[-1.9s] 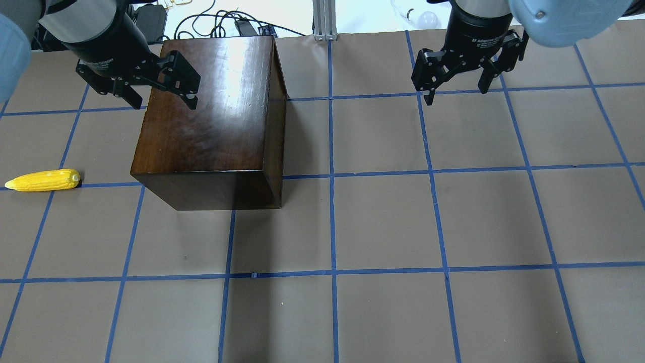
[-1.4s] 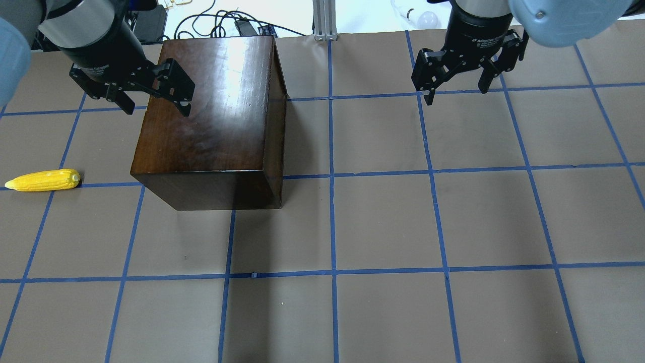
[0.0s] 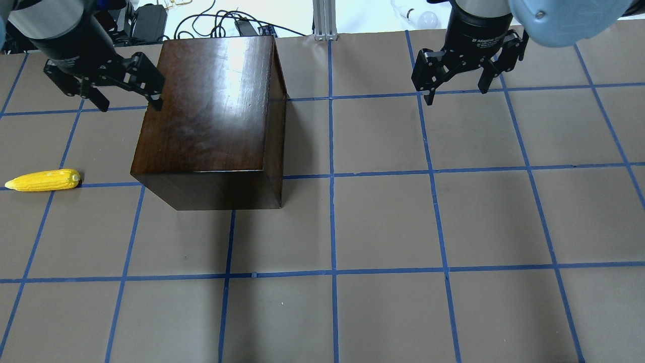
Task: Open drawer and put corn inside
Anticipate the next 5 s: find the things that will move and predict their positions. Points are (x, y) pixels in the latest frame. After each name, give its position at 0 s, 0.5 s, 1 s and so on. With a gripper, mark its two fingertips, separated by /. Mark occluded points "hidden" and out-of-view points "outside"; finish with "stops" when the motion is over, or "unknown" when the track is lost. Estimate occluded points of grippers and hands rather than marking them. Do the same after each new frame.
robot's left gripper: (111, 108)/(160, 107) (78, 117)/(120, 115) (80, 114)/(115, 112) (105, 116)/(135, 111) (114, 120)/(142, 112) (119, 127)/(147, 118) (122, 129)/(149, 121) (128, 132)/(154, 123) (129, 131)/(155, 123) (121, 129)/(147, 121) (110, 130)/(137, 121)

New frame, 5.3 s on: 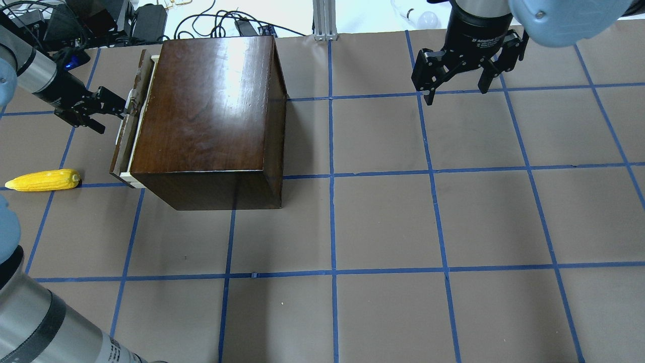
wooden drawer with pale interior: (172, 120) (169, 120) (162, 120) (153, 122) (148, 122) stops
robot's left gripper: (106, 130)/(133, 122) (101, 132)/(127, 123) (94, 132)/(121, 122) (83, 135)/(110, 124) (77, 136)/(103, 125) (73, 136)/(99, 125) (69, 135)/(96, 125) (53, 130)/(82, 121) (16, 137)/(45, 142) (6, 147)/(21, 166) (17, 144)/(15, 173)

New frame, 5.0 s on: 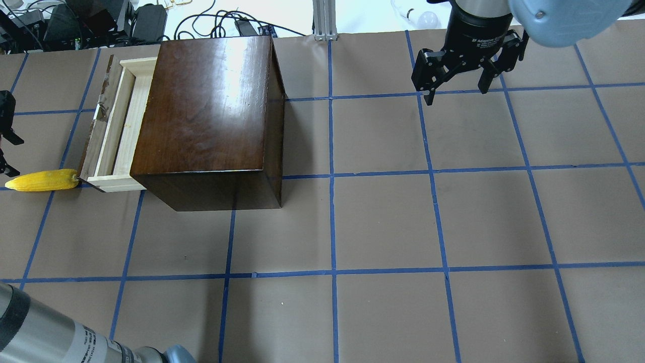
yellow corn cob: (43, 180) (43, 180) (43, 180) (43, 180) (43, 180) (43, 178) (38, 171) (29, 151) (22, 123) (31, 101) (76, 100)
robot's left gripper: (18, 145)/(15, 173) (27, 157)/(16, 189) (36, 167)/(24, 198) (45, 166)/(34, 197) (52, 168)/(42, 198) (55, 169)/(47, 192) (50, 168)/(46, 182) (18, 142)/(18, 154) (10, 111)/(15, 118) (43, 101)/(52, 104) (85, 103)/(96, 102)

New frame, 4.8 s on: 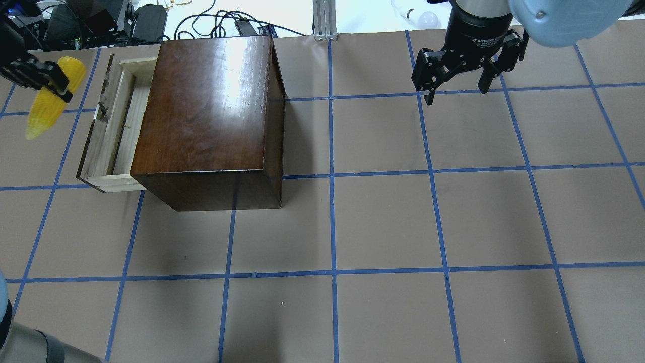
yellow corn cob: (54, 97) (99, 103) (106, 107) (107, 111) (110, 116) (115, 125) (121, 136) stops
robot's left gripper: (65, 99)/(75, 100) (102, 105)/(114, 104) (111, 107)/(123, 106) (108, 113)/(120, 113) (108, 117)/(123, 117) (97, 115)/(129, 114) (91, 106)/(126, 105) (118, 90)/(160, 90) (154, 99)/(202, 102) (151, 117)/(202, 120) (142, 127)/(194, 130)

